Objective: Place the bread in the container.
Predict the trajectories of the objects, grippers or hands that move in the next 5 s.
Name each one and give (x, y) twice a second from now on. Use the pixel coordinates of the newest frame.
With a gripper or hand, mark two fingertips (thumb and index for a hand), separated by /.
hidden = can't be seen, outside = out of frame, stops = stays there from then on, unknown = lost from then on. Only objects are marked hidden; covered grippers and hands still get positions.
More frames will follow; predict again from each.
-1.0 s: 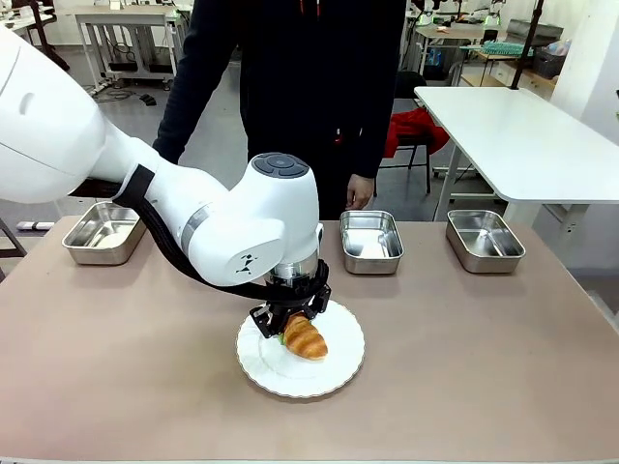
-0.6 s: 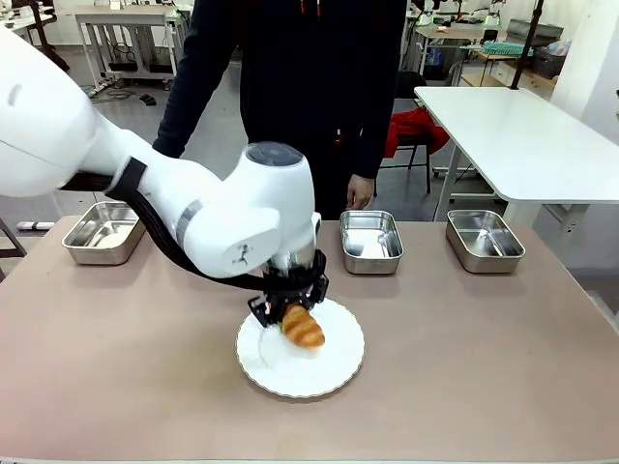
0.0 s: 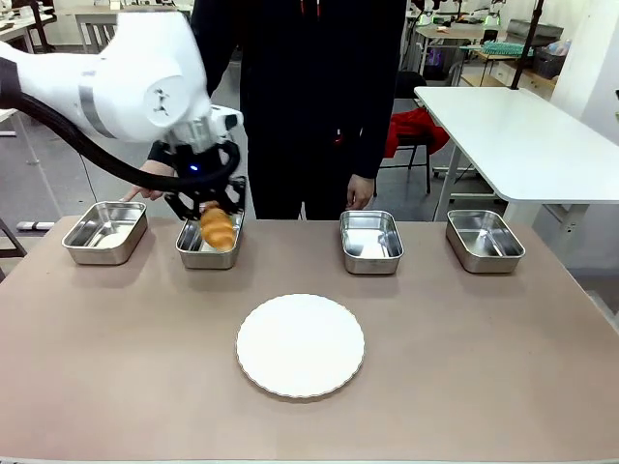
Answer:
golden croissant bread: (217, 226) (209, 219) (201, 212) (143, 196) (114, 203) (106, 211) (106, 218) (106, 227) (107, 234) stops
human hand on the left: (141, 191)/(123, 201) (141, 191)/(123, 201) (141, 191)/(123, 201) (140, 190)/(124, 201) (137, 189)/(124, 202) (135, 189)/(124, 202) (134, 189)/(124, 202) (133, 189)/(123, 202) (133, 189)/(123, 202) (149, 194)/(139, 207) (192, 200)/(185, 211)
robot's left gripper: (232, 231)/(210, 234) (216, 215)/(195, 216) (216, 216)/(196, 217) (159, 199)/(139, 198) (128, 209)/(112, 207) (119, 216)/(103, 214) (124, 221)/(100, 218) (125, 221)/(96, 216) (123, 217)/(93, 212) (124, 219)/(94, 214) (104, 198)/(68, 191)

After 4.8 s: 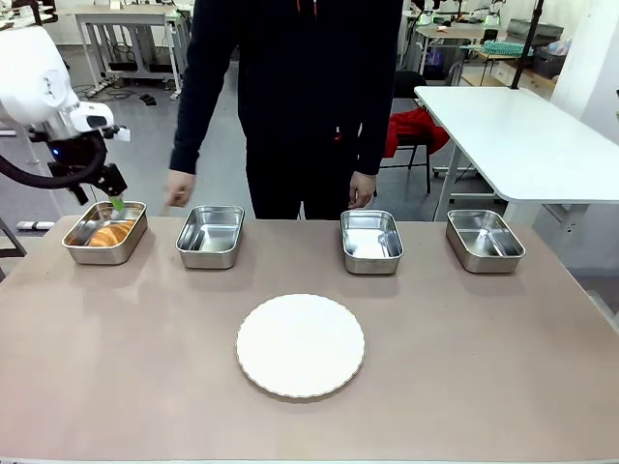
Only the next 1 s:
human hand on the left: (171, 201)/(163, 214) (224, 199)/(217, 206) (248, 199)/(242, 204)
robot's left gripper: (118, 211)/(86, 205) (84, 203)/(42, 197) (84, 240)/(35, 237)

